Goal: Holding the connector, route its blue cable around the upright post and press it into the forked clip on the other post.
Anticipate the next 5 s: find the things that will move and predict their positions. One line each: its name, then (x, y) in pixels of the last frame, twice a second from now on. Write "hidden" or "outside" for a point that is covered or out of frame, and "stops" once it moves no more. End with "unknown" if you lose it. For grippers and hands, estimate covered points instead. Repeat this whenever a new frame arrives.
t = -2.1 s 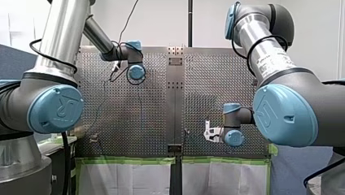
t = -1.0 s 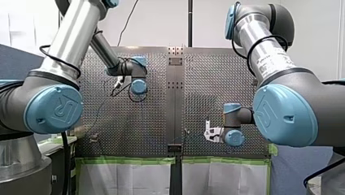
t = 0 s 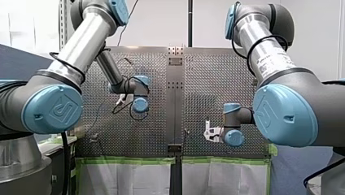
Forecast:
thin blue cable with connector: (142, 116) (142, 117) (142, 118) (143, 119) (143, 120) (143, 121) (144, 121) (145, 121) stops
robot's left gripper: (139, 107) (138, 109) (140, 117) (139, 122) (139, 131) (141, 138) (146, 140) (148, 147) (159, 146) (169, 145) (177, 144)

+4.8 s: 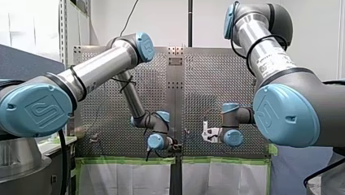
robot's left gripper: (175, 145) (175, 143) (171, 142) (167, 140) (171, 139) (175, 135) (176, 132) (175, 136) (177, 141) (179, 141) (172, 143)

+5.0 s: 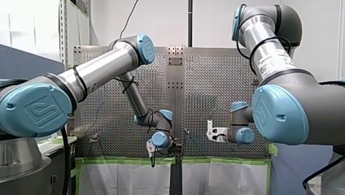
robot's left gripper: (172, 143) (171, 142) (169, 141) (171, 140) (170, 141) (170, 138) (175, 137) stops
robot's right gripper: (214, 133) (213, 136) (213, 126) (212, 124) (212, 124) (216, 124) (220, 123) (220, 124) (219, 123) (221, 124) (222, 127)

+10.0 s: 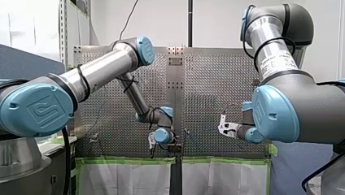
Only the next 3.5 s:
robot's left gripper: (173, 138) (177, 136) (181, 141) (181, 138) (183, 138) (184, 138) (183, 136) (180, 129)

